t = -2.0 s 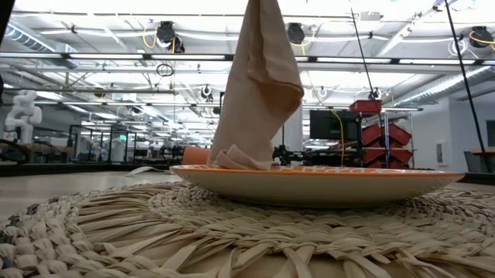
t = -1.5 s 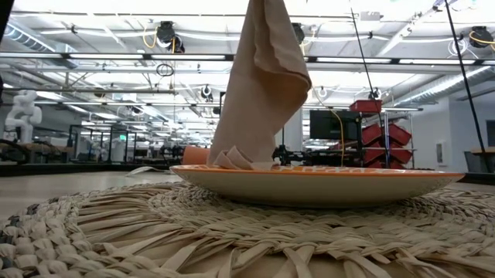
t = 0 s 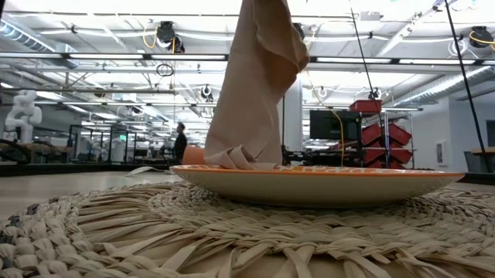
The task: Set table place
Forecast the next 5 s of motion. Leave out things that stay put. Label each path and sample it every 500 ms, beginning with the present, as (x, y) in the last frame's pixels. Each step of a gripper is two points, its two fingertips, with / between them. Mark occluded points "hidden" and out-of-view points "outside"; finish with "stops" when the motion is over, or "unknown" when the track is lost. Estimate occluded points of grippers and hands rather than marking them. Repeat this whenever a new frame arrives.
beige cloth napkin: (254, 83) (254, 83) (258, 87) (263, 91) (268, 96) (283, 90) (320, 83) (364, 81) (367, 82) (346, 83) (326, 89)
robot's right gripper: outside outside (254, 15)/(268, 12) (271, 32)/(271, 32) (273, 30)/(273, 30) (278, 7)/(278, 7) outside outside outside outside (284, 2)/(284, 2)

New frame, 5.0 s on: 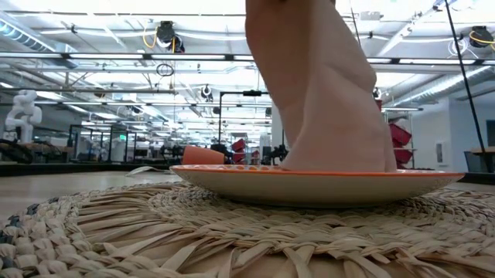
beige cloth napkin: (326, 89) (297, 96) (258, 92) (247, 89) (245, 90) (240, 93) (231, 94) (230, 93) (227, 91) (225, 91) (218, 88)
robot's left gripper: outside outside outside outside outside/(192, 9) outside/(188, 1) outside outside outside outside outside
robot's right gripper: (284, 2)/(284, 2) (254, 28)/(254, 28) (225, 33)/(225, 33) (230, 41)/(230, 41) (228, 39)/(228, 39) (229, 59)/(229, 59) (220, 58)/(220, 58) (218, 56)/(218, 56) (217, 54)/(217, 54) (217, 46)/(217, 46) (212, 24)/(215, 28)

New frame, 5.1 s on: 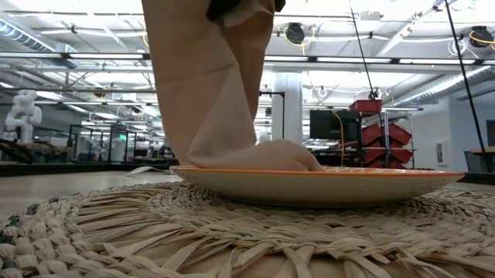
beige cloth napkin: (216, 86) (210, 83) (207, 83) (201, 86) (202, 86) (203, 86) (204, 86) (206, 89) (209, 91) (216, 97) (245, 118)
robot's left gripper: outside outside outside outside outside outside outside outside outside outside (213, 30)/(213, 30)
robot's right gripper: (211, 18)/(215, 22) outside outside outside/(227, 1) (217, 16)/(222, 18) (229, 42)/(233, 42) (242, 10)/(242, 10) outside outside outside (275, 21)/(275, 21)

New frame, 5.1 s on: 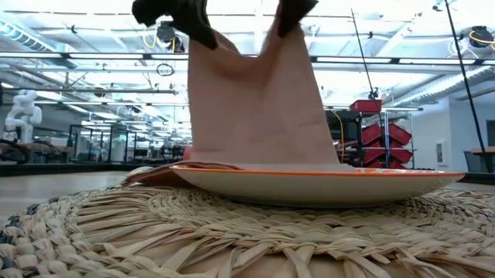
beige cloth napkin: (252, 124) (255, 136) (249, 140) (251, 137) (249, 148) (238, 160) (236, 164) stops
robot's left gripper: (214, 46)/(214, 46) (217, 83)/(217, 83) (193, 104)/(193, 104) (182, 103)/(182, 103) (168, 147)/(164, 147) (176, 146)/(149, 145) (157, 143)/(125, 143) (169, 91)/(157, 93) (183, 109)/(178, 114) (198, 133)/(193, 133) (206, 160)/(200, 157)
robot's right gripper: (281, 35)/(281, 35) (295, 88)/(295, 88) (304, 118)/(304, 118) (316, 117)/(316, 117) (320, 151)/(317, 153) (336, 133)/(324, 143) (324, 120)/(314, 130) (319, 92)/(312, 106) (328, 122)/(327, 123) (326, 144)/(326, 142) (337, 167)/(338, 167)

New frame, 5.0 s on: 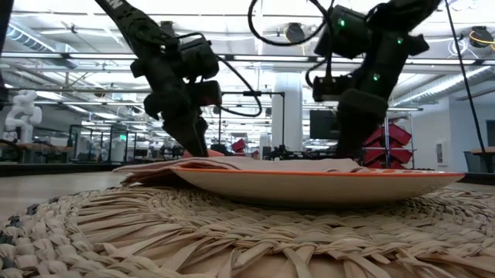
beige cloth napkin: (236, 164) (236, 164) (236, 164) (235, 164) (226, 164) (234, 156) (247, 145) (259, 134) (264, 142) (259, 156) (259, 159)
orange-rimmed plate: (317, 185) (317, 185) (317, 185) (317, 185) (311, 187) (308, 186) (306, 185) stops
round woven placemat: (265, 230) (265, 230) (265, 230) (264, 231) (256, 233) (253, 233) stops
robot's left gripper: (205, 161)/(199, 158) (210, 175)/(204, 170) (216, 176)/(212, 171) (211, 177)/(207, 173) (209, 177)/(206, 174) (205, 176)/(204, 176) (222, 133)/(222, 133) (219, 97)/(219, 97) (220, 116)/(220, 116) (216, 150)/(216, 150) (216, 159)/(216, 159)
robot's right gripper: (336, 165)/(337, 164) (333, 170)/(333, 171) (329, 168)/(329, 169) (330, 174)/(331, 178) (317, 179)/(317, 180) (308, 179)/(308, 179) (290, 136)/(290, 136) (310, 104)/(310, 104) (313, 115)/(313, 115) (305, 144)/(305, 144) (309, 157)/(309, 157)

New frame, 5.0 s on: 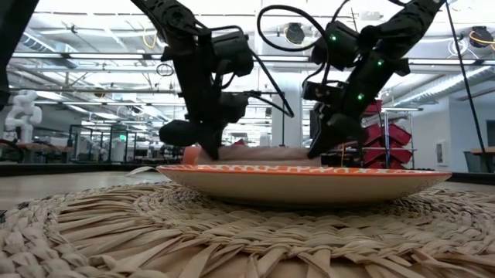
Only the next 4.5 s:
beige cloth napkin: (259, 159) (259, 155) (257, 157) (255, 160) (252, 161) (250, 159) (249, 158) (250, 159) stops
robot's left gripper: (216, 159)/(216, 159) (226, 145)/(226, 145) (217, 140)/(217, 140) (196, 169)/(195, 170) (209, 163)/(204, 167) (216, 149)/(212, 155) (221, 139)/(218, 145) (224, 132)/(221, 138) stops
robot's right gripper: (309, 157)/(309, 157) (304, 145)/(304, 145) (311, 141)/(311, 141) (317, 145)/(315, 144) (311, 145)/(310, 144) (310, 146)/(311, 150) (305, 153)/(306, 160) (312, 166)/(314, 170) (315, 165)/(317, 171) (304, 161)/(306, 168)

